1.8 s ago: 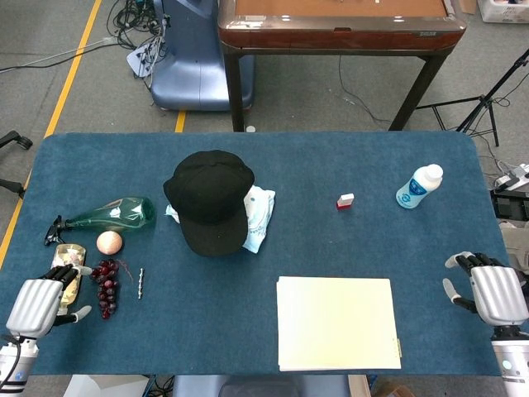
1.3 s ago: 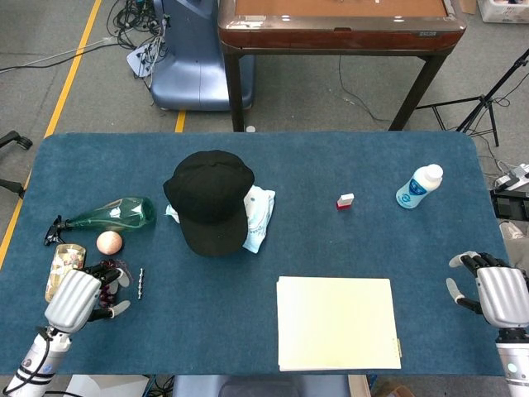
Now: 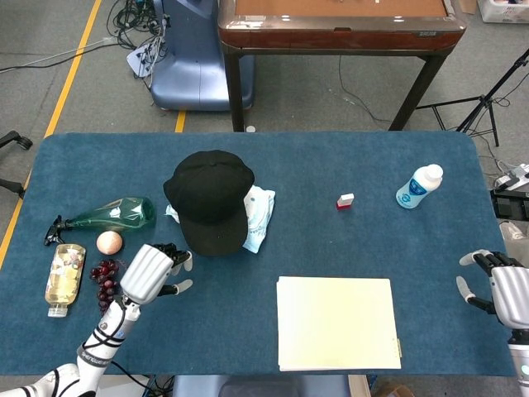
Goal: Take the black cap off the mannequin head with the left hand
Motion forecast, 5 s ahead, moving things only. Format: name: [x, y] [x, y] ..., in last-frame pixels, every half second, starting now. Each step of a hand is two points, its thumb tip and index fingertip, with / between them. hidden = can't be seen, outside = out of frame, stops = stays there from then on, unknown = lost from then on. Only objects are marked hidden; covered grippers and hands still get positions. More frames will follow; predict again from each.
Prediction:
left robot hand: [192, 282]/[188, 269] [202, 273]/[198, 261] [208, 264]/[204, 253] [210, 261]/[206, 250] [211, 258]/[207, 248] [212, 255]/[207, 243] [210, 250]/[207, 230] [208, 249]/[210, 224] [205, 246]/[207, 226] [202, 243]/[203, 232] [200, 235]/[200, 227]

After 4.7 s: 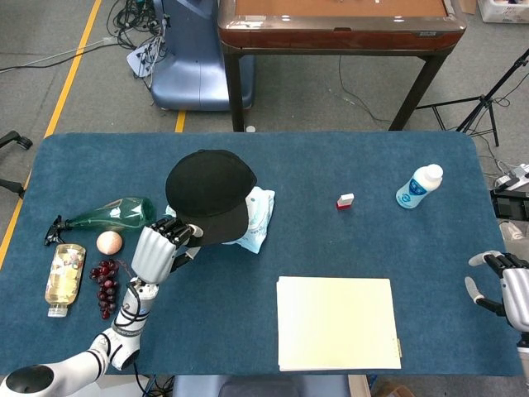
black cap: [210, 195] [210, 189] [209, 178] [209, 168] [208, 164] [207, 161] [207, 157] [203, 148] [185, 138] [150, 137] [124, 155]
left robot hand: [201, 242]/[202, 234] [199, 230]/[198, 222] [199, 212]/[197, 205] [201, 197]/[199, 190] [195, 190]/[194, 184] [191, 184]/[190, 178] [191, 180]/[189, 174] [189, 170]/[187, 164] [177, 158]/[175, 151] [148, 156]/[146, 148] [123, 178]/[121, 169]

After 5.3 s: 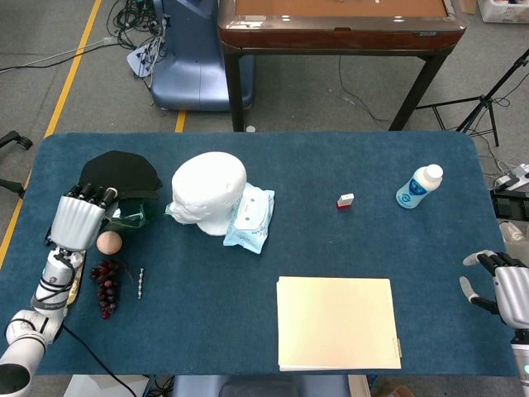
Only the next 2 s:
black cap: [119, 178] [121, 203] [126, 229] [126, 241] [125, 238]
left robot hand: [117, 201]/[116, 193] [122, 237]/[124, 224] [128, 266]/[136, 251] [120, 279]/[133, 249] [93, 283]/[104, 239]

